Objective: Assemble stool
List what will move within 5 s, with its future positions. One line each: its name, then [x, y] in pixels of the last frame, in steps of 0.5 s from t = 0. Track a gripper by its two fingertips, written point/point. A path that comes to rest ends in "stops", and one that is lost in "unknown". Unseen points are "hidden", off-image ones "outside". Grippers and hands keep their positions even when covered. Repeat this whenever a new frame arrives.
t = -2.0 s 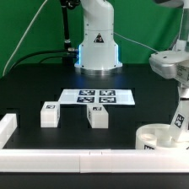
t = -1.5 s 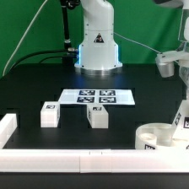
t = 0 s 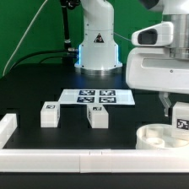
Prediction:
white stool leg: [183, 123] [180, 123] [179, 123] [181, 123] [175, 122] [175, 122] [175, 122] [176, 123] [178, 123] [178, 123] [179, 122]
gripper: [175, 117]/outside [171, 117]/[187, 121] [173, 115]/[182, 122] [183, 115]/[180, 120] [185, 111]/[183, 121] [184, 96]/outside [173, 98]/outside [165, 104]/outside [168, 108]/outside [167, 113]/[186, 104] [176, 127]/outside

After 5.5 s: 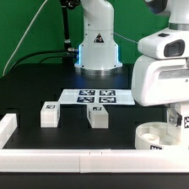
white stool leg: [180, 122] [181, 123] [182, 124] [183, 126] [184, 128] [184, 130] [183, 129] [183, 128] stops
gripper: [179, 124]/outside [175, 125]/outside [174, 124]/outside [172, 124]/[182, 129] [182, 124]/[178, 128] [186, 125]/[176, 129] [187, 124]/[175, 126] outside/[174, 124] outside/[180, 91] outside/[180, 94] [178, 91]/[173, 85]

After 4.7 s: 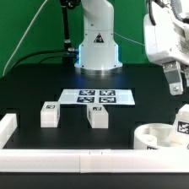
gripper: outside/[180, 94] [165, 87]/[165, 78] [154, 93]/[154, 85] [116, 86]/[138, 77] [108, 95]/[140, 90] [115, 107]/[153, 108] [104, 108]/[141, 110] [99, 103]/[134, 106] [81, 101]/[112, 105] [88, 107]/[120, 106] [87, 107]/[118, 106]

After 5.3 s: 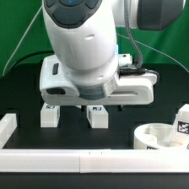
white stool leg: [98, 115] [98, 115] [98, 115] [98, 115] [100, 115] [104, 112] [117, 96] [133, 83] [140, 82] [145, 92] [152, 99]
gripper: [86, 110]/[117, 109] [84, 109]/[115, 109] [91, 115]/[119, 115] [89, 114]/[118, 115] [95, 115]/[109, 115] [95, 114]/[109, 114] [112, 88]/[128, 87] [118, 88]/[135, 87] [124, 78]/[144, 77] [140, 87]/[158, 88] [140, 87]/[158, 89]

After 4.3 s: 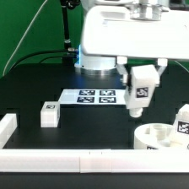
round white stool seat: [163, 141] [163, 141] [163, 141] [163, 141] [163, 141] [160, 140] [152, 140] [148, 140] stops
white stool leg: [183, 127] [183, 127] [183, 127] [183, 127] [183, 127] [179, 126] [172, 126] [169, 126] stops
white stool leg: [142, 89] [149, 96] [157, 103] [158, 108] [156, 112] [154, 116] [144, 119] [139, 118] [138, 118] stops
gripper: [131, 85]/[149, 86] [139, 87]/[157, 88] [145, 95]/[162, 97] [150, 103]/[165, 105] [146, 107]/[162, 109] [148, 110]/[164, 111] [135, 114]/[150, 116] [129, 115]/[145, 116] [121, 114]/[153, 117] [120, 114]/[153, 117] [115, 89]/[148, 89]

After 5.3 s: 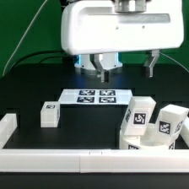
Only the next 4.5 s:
round white stool seat: [147, 140] [147, 140] [147, 140] [147, 140] [147, 140] [147, 140] [147, 140] [149, 140] [155, 140] [160, 141]
white stool leg: [168, 126] [168, 126] [168, 126] [168, 126] [168, 126] [168, 126] [168, 126] [170, 126] [176, 125] [182, 125]
white stool leg: [138, 117] [138, 117] [138, 117] [138, 117] [138, 117] [138, 117] [138, 117] [139, 119] [144, 121] [149, 122]
gripper: [106, 81]/[141, 78] [112, 83]/[147, 78] [119, 88]/[151, 83] [124, 93]/[147, 86] [143, 99]/[147, 90] [145, 112]/[140, 100] [138, 118]/[137, 107] [135, 115]/[141, 110] [134, 115]/[149, 113] [138, 118]/[158, 117]

